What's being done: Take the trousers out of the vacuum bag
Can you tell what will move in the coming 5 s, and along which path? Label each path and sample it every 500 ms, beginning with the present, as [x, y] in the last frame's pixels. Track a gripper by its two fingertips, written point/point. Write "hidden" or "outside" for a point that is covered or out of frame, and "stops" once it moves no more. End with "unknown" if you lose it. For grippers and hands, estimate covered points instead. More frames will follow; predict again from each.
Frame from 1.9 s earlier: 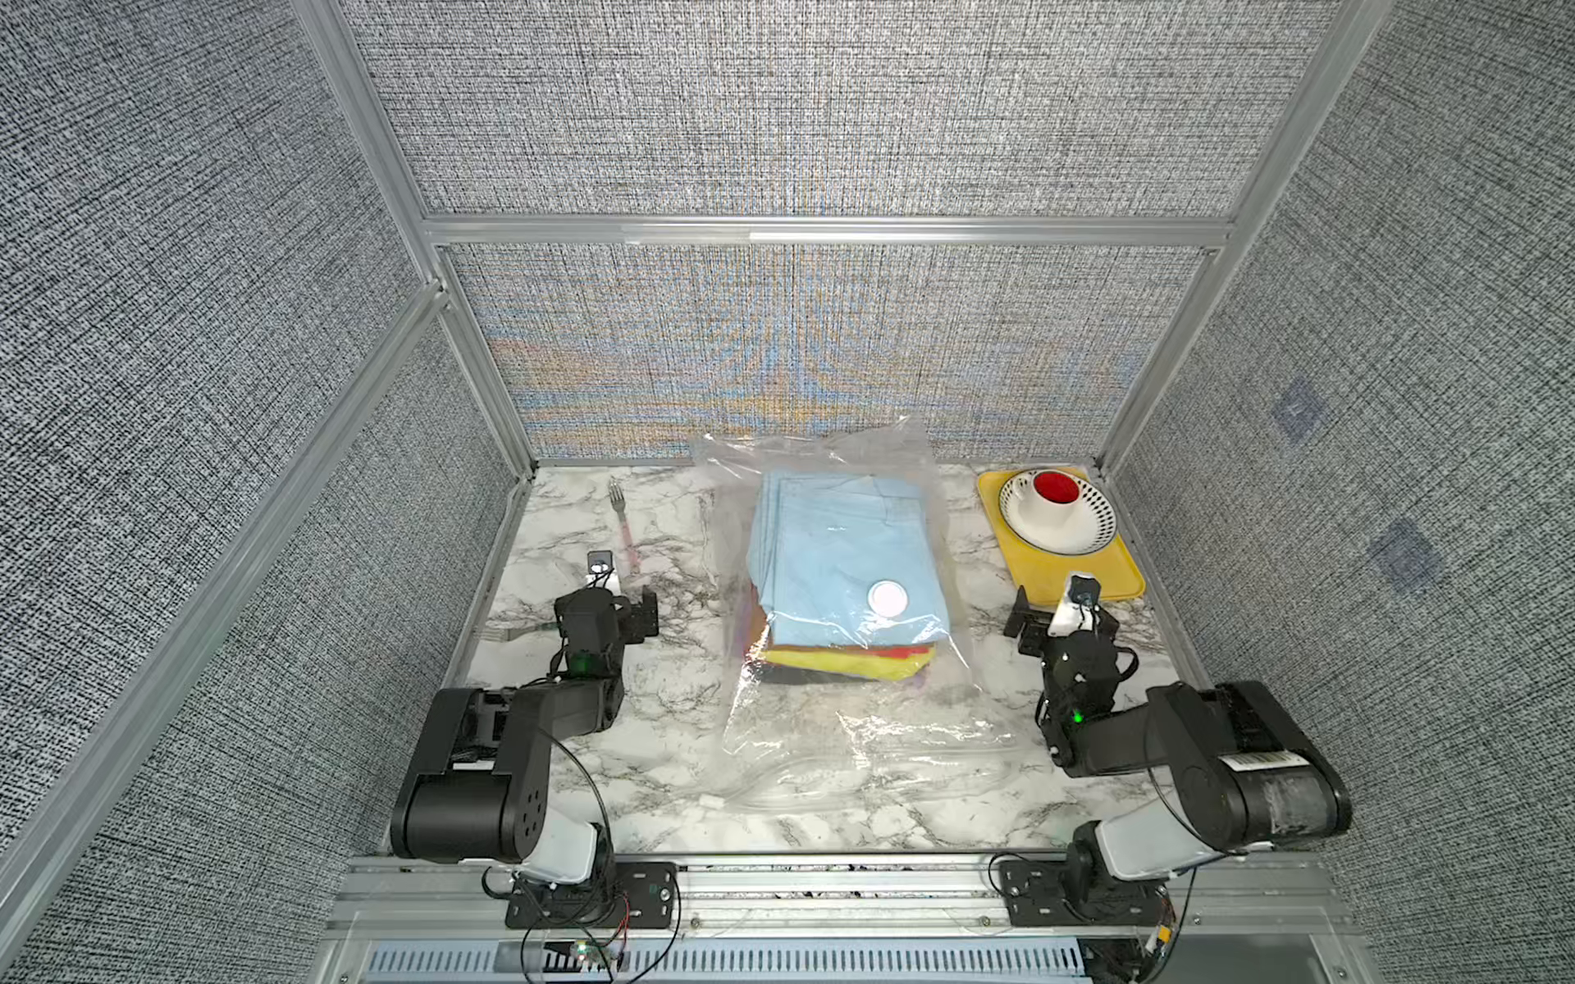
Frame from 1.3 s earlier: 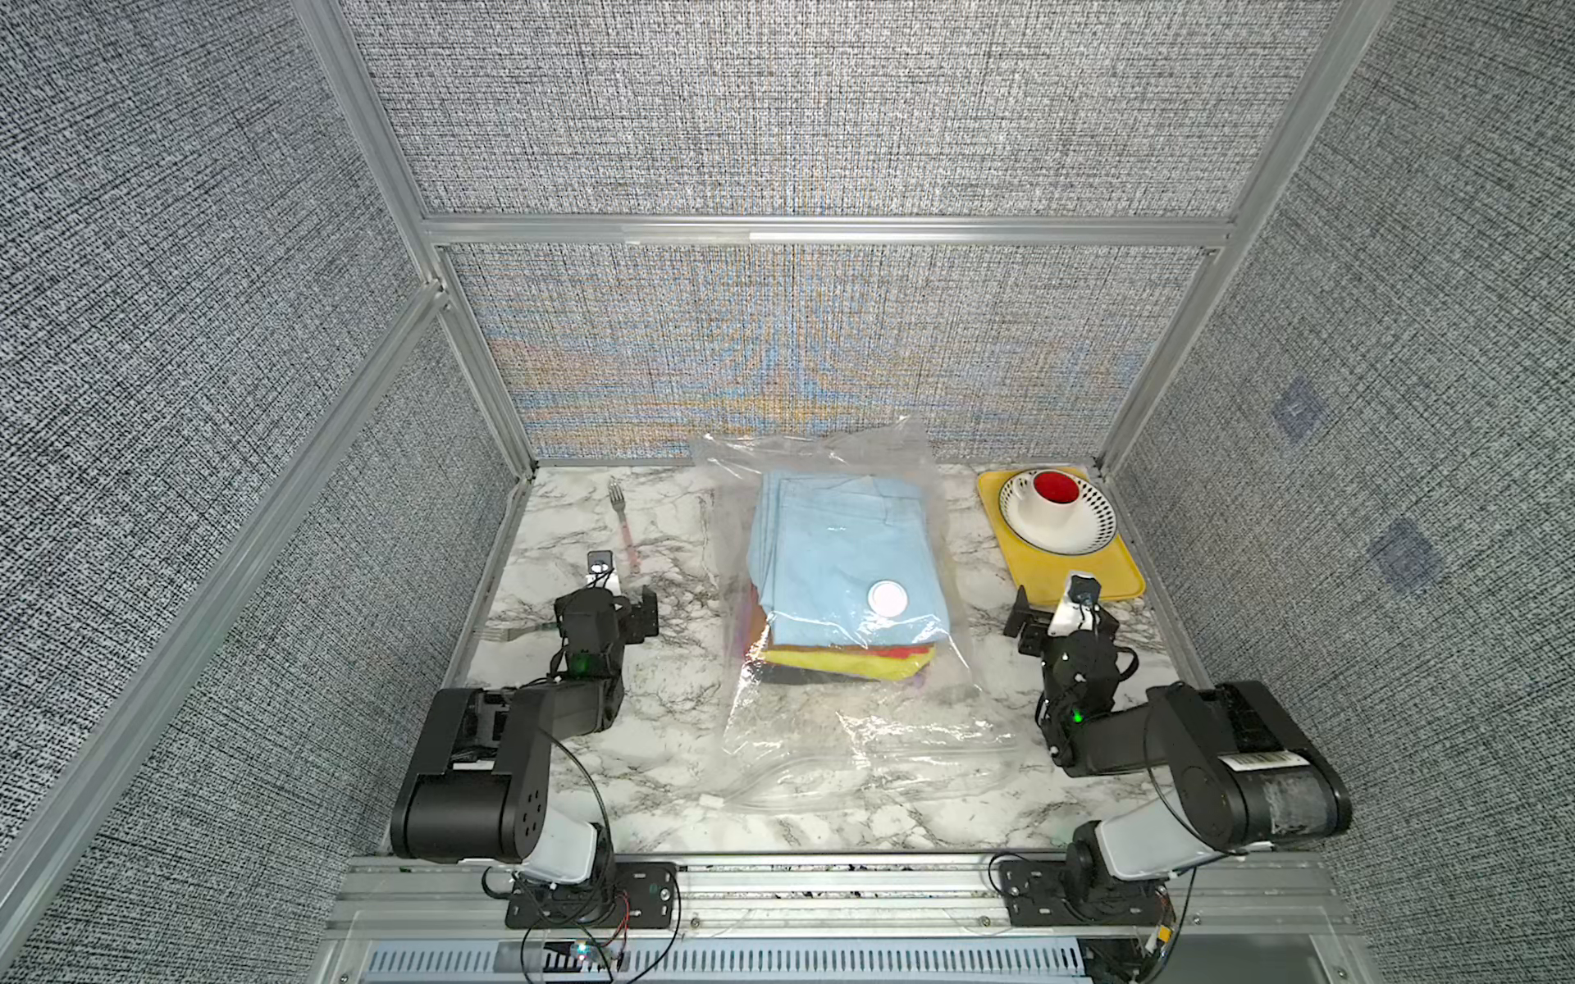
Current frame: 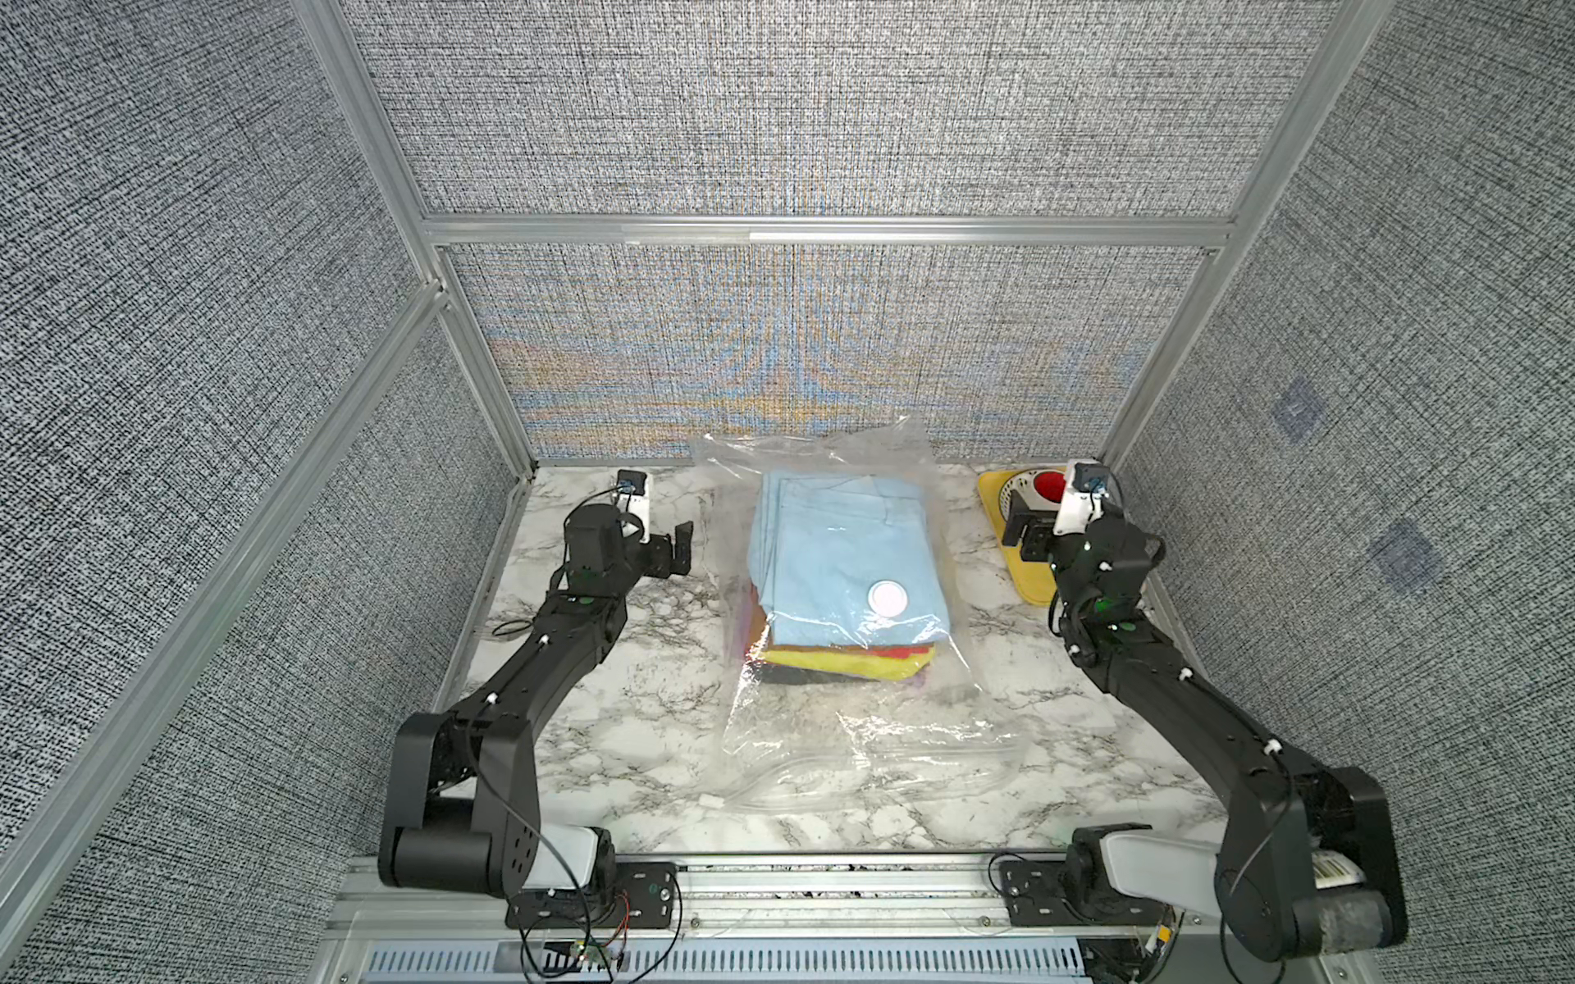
light blue folded trousers: [847, 561] [847, 561] [847, 561] [844, 561] [835, 557] [813, 550] [782, 547] [768, 550] stops
clear plastic vacuum bag: [849, 620] [849, 620] [849, 620] [849, 620] [861, 613] [846, 599] [812, 594] [800, 600] stops
stack of brown, yellow and red folded clothes: [842, 588] [842, 588] [842, 588] [842, 588] [835, 588] [813, 583] [782, 584] [768, 587] stops
robot's left gripper: [632, 517]/[691, 526] [717, 488]/[765, 506] [759, 495]/[802, 516] [771, 506]/[795, 517] [765, 521]/[767, 522] [728, 536]/[729, 536] [681, 544]/[681, 544] [658, 550]/[662, 551] [644, 531]/[687, 541] [675, 531]/[719, 548] [656, 509]/[704, 525]
robot's right gripper: [1013, 493]/[1081, 495] [933, 519]/[988, 507] [902, 561]/[950, 547] [898, 573]/[928, 564] [895, 544]/[901, 541] [854, 501]/[856, 500] [801, 493]/[803, 492] [806, 480]/[827, 466] [875, 514]/[914, 498] [918, 608]/[965, 602] [917, 629]/[964, 630]

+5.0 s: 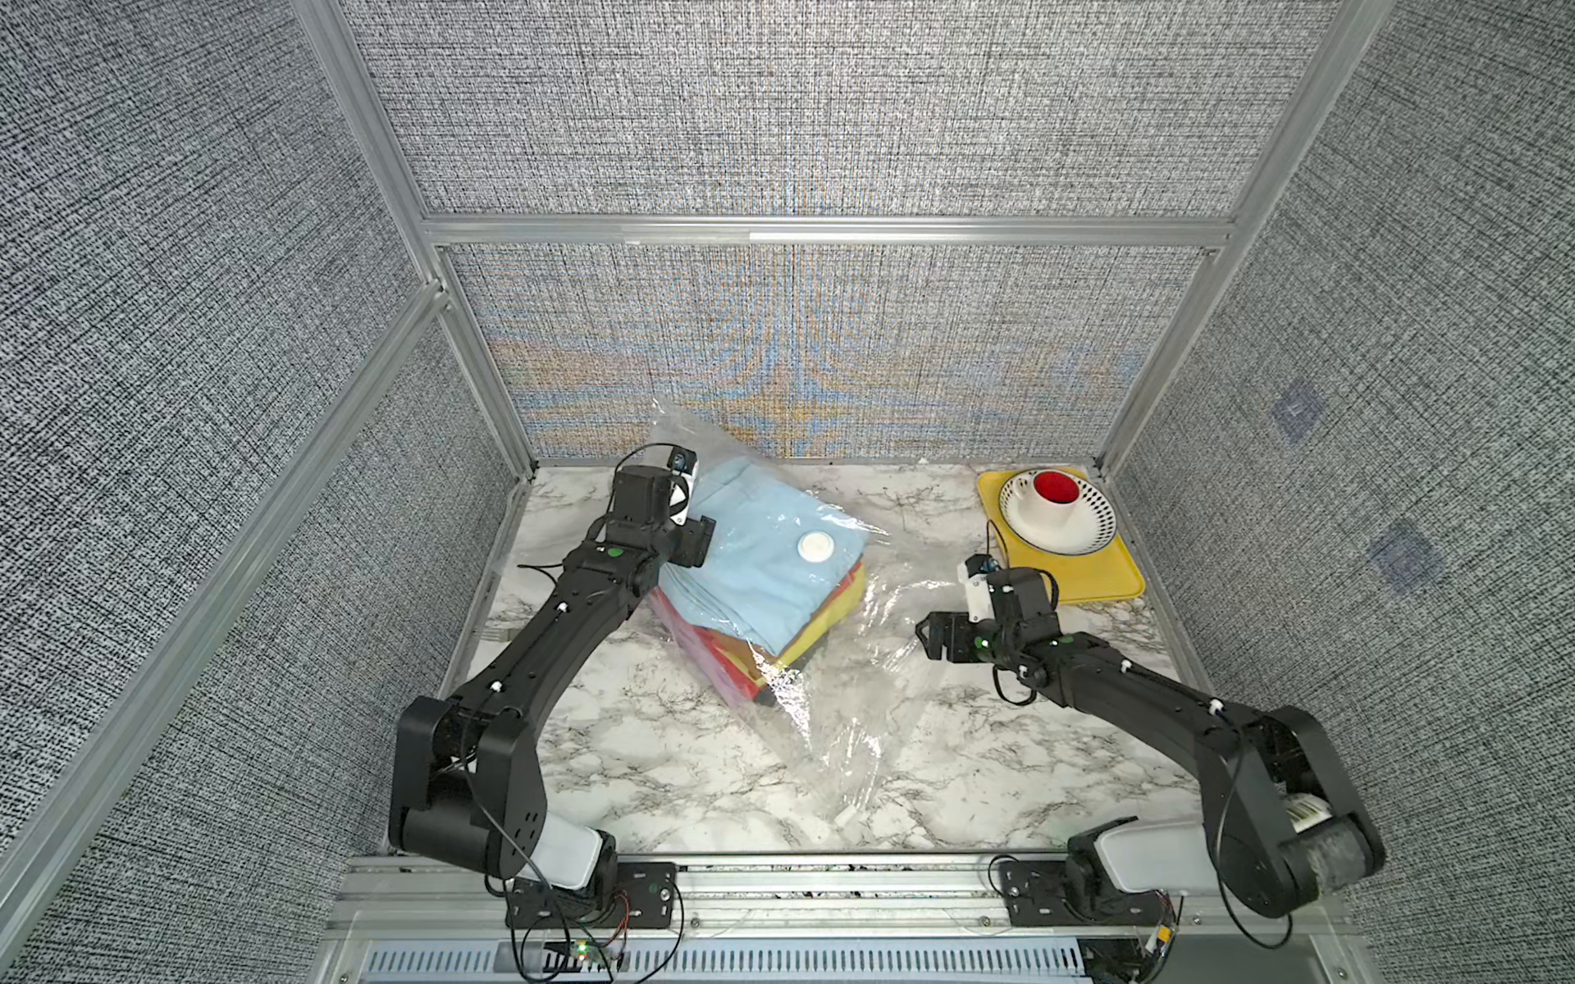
light blue folded trousers: [763, 551] [756, 553] [748, 551] [717, 551] [705, 551] stops
clear plastic vacuum bag: [795, 603] [787, 603] [778, 595] [746, 592] [733, 593] [728, 596] [720, 597] stops
stack of brown, yellow and red folded clothes: [763, 588] [758, 588] [751, 585] [721, 584] [709, 583] stops
robot's left gripper: [656, 509]/[704, 525] [658, 521]/[677, 525] [641, 517]/[642, 518] [593, 513]/[594, 513] [574, 512]/[575, 511] [627, 498]/[673, 506] [732, 549]/[780, 579] [820, 630]/[857, 673] [820, 667]/[857, 709] [789, 638]/[839, 677] [758, 638]/[813, 674]
robot's right gripper: [917, 629]/[964, 630] [899, 628]/[939, 629] [867, 605]/[867, 605] [824, 590]/[825, 590] [808, 587]/[808, 587] [848, 612]/[884, 597] [934, 580]/[979, 579] [941, 582]/[986, 584] [945, 596]/[988, 600] [884, 610]/[920, 611] [858, 590]/[890, 590]

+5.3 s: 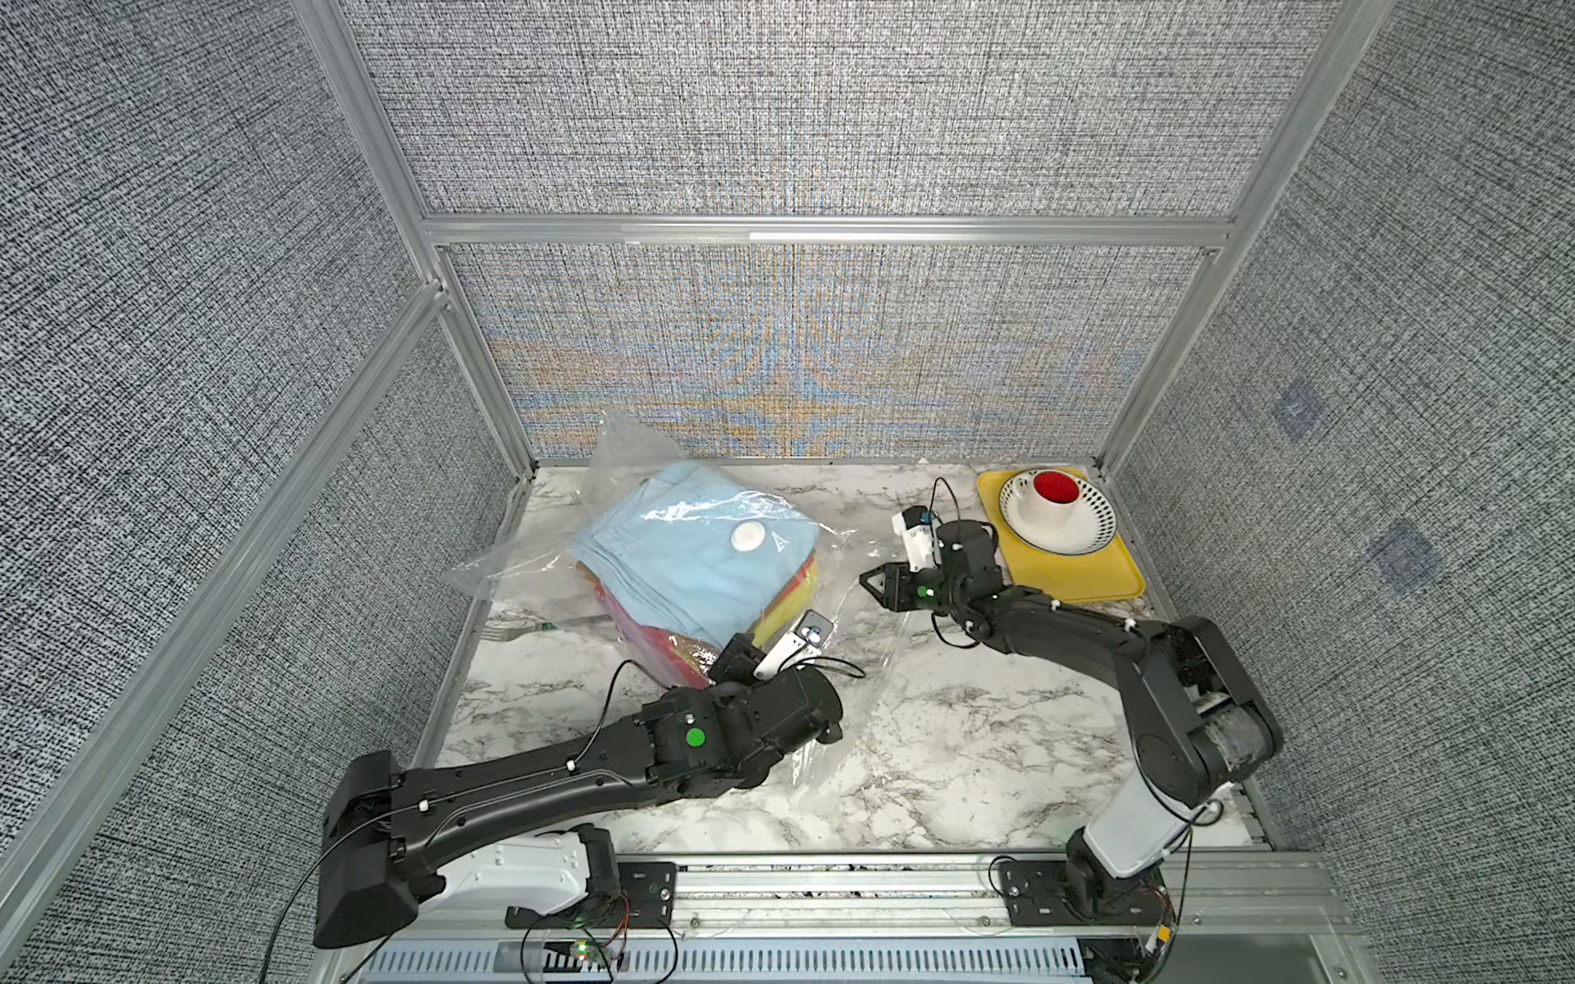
robot's left gripper: [754, 639]/[807, 675] [765, 632]/[818, 670] [769, 633]/[820, 675] [760, 625]/[814, 666] [757, 623]/[810, 664] [755, 626]/[807, 667] [758, 633]/[806, 678] [799, 632]/[848, 678] [798, 626]/[854, 656] [754, 632]/[803, 642] [739, 627]/[786, 636]
robot's right gripper: [860, 579]/[875, 578] [865, 552]/[865, 551] [869, 548]/[869, 547] [861, 601]/[888, 591] [851, 642]/[881, 634] [824, 627]/[838, 620] [830, 581]/[830, 581] [829, 575]/[830, 575] [821, 568]/[821, 568] stops

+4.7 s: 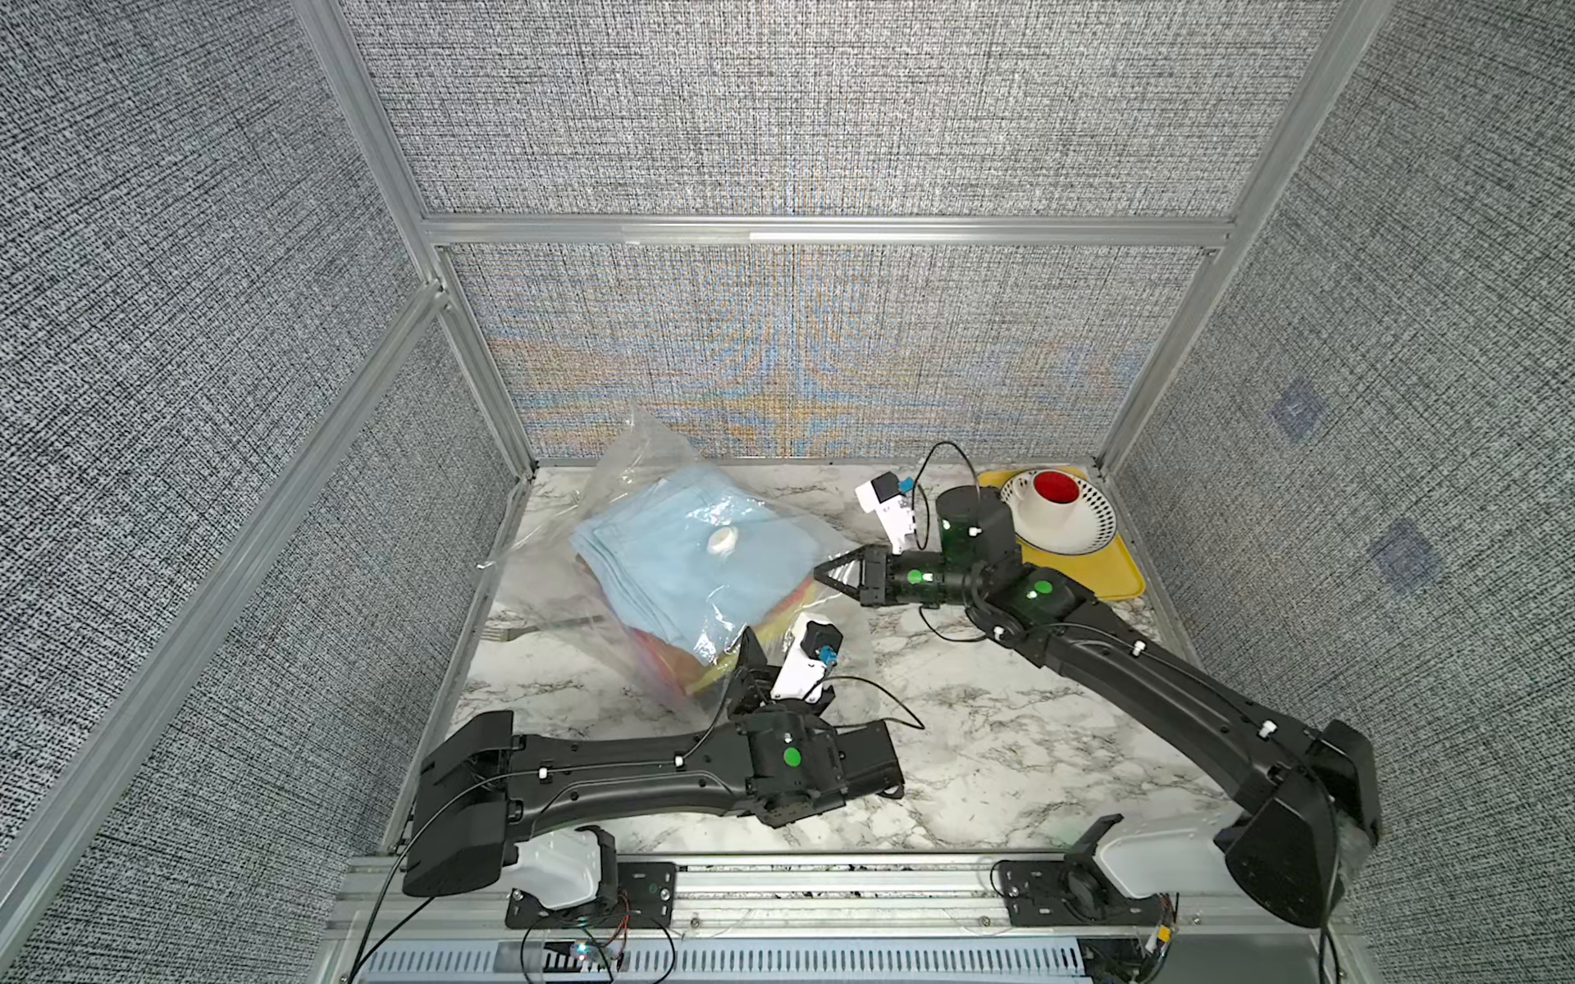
robot's left gripper: [748, 631]/[786, 637] [745, 626]/[790, 637] [776, 621]/[783, 623] [768, 608]/[769, 608] [789, 555]/[790, 556] [820, 530]/[822, 531] [827, 575]/[828, 576] [857, 559]/[858, 560] [840, 589]/[841, 590] [838, 601]/[839, 602] [831, 602]/[832, 603]
robot's right gripper: [815, 573]/[815, 573] [813, 576]/[813, 576] [813, 578]/[814, 578] [816, 582]/[834, 579] [842, 616]/[868, 609] [817, 613]/[847, 607] [836, 592]/[869, 587] [808, 629]/[838, 622] [780, 594]/[808, 593] [780, 591]/[796, 591] [769, 594]/[794, 595]

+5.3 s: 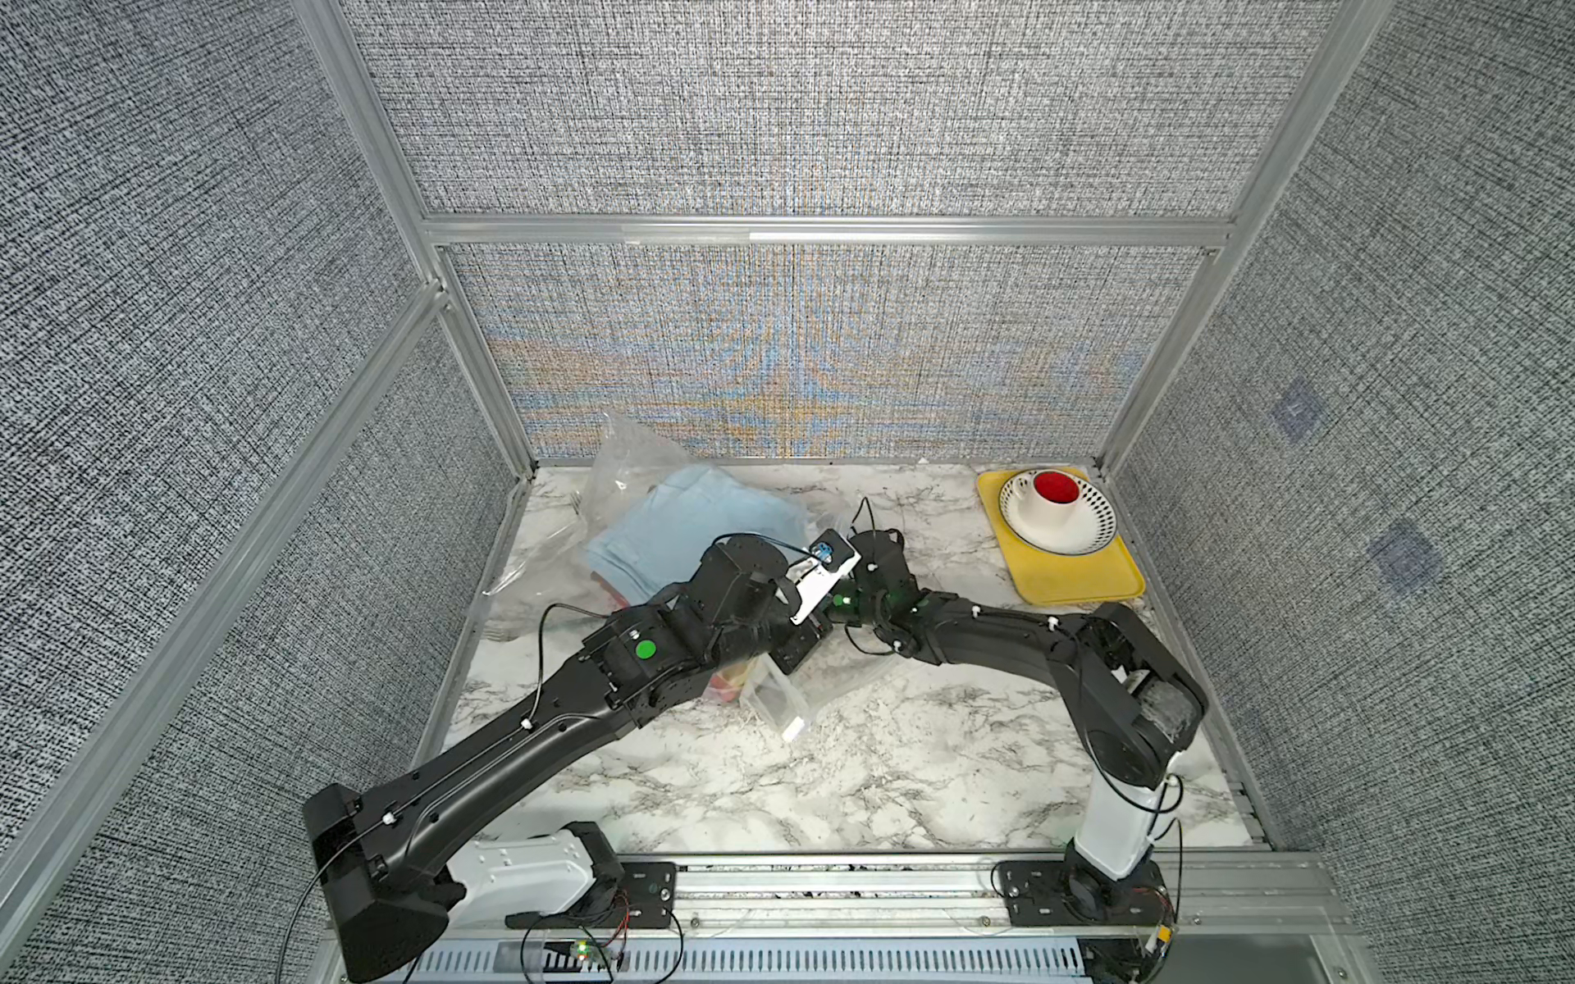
light blue folded trousers: [701, 551] [701, 551] [721, 561] [726, 568] [726, 568] [726, 568] [728, 569] [742, 573] [774, 581] [823, 580] [911, 587]
robot's left gripper: [830, 601]/[831, 602] [828, 598]/[828, 599] [827, 571]/[828, 572] [820, 573]/[820, 574] [825, 575]/[825, 576] [827, 576]/[828, 577] [828, 576]/[829, 577] [829, 561]/[830, 562] [820, 542]/[821, 543] [816, 575]/[817, 576] [808, 564]/[808, 565]
robot's right gripper: [762, 593]/[785, 595] [770, 578]/[770, 578] [781, 580]/[784, 579] [789, 610]/[793, 611] [767, 608]/[789, 614] [760, 599]/[776, 604] [749, 593]/[765, 598] [763, 596]/[767, 596] [798, 608]/[802, 608] [832, 588]/[837, 586] [900, 582]/[906, 580]

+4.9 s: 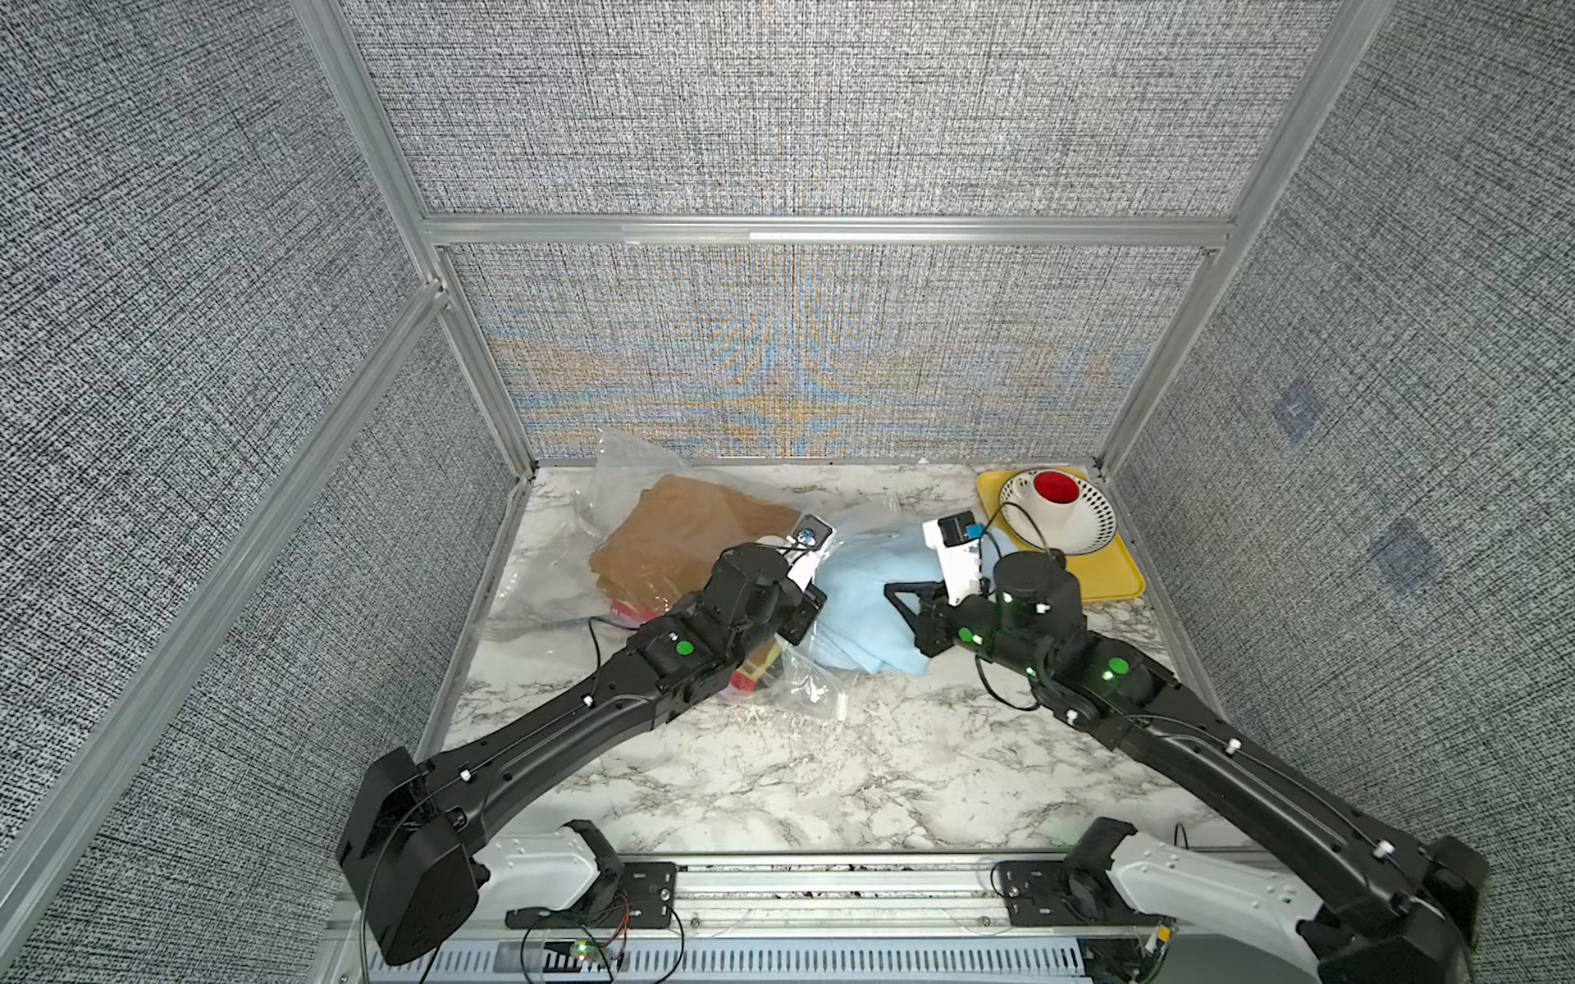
light blue folded trousers: [901, 593] [950, 563] [979, 549] [971, 544] [962, 540] [933, 507] [908, 561] [896, 578] [901, 592] stops
robot's left gripper: [811, 568]/[812, 569] [779, 561]/[780, 562] [703, 548]/[705, 548] [651, 546]/[653, 546] [636, 545]/[637, 545] [635, 547]/[637, 547] [638, 548]/[640, 548] [643, 546]/[644, 546] stops
robot's right gripper: [886, 587]/[892, 585] [962, 546]/[969, 545] [1004, 527]/[1011, 527] [985, 518]/[991, 519] [983, 514]/[989, 515] [946, 482]/[951, 482] [924, 549]/[929, 550] [913, 592]/[918, 595] [922, 630]/[951, 643] [950, 627]/[976, 633] [937, 650]/[954, 652]

